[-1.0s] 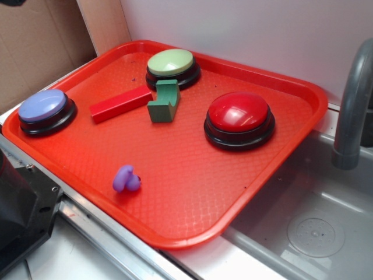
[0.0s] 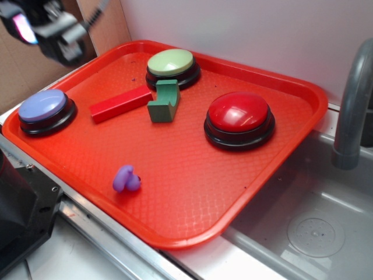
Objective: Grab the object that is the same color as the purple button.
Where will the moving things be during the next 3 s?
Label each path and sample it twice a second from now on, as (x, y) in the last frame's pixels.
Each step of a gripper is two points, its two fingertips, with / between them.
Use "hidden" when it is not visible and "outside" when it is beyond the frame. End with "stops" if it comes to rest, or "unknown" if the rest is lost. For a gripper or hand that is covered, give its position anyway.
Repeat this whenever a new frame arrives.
small purple rubber duck: (126, 179) (126, 179) (126, 179) (126, 180) (124, 183) (105, 118) (84, 58)
robot's right gripper: (42, 47)/(74, 62) (88, 115)/(120, 129) (115, 157)/(147, 171) (129, 180)/(160, 196) (129, 181)/(151, 193) (109, 116)/(131, 126) (77, 35)/(100, 41)

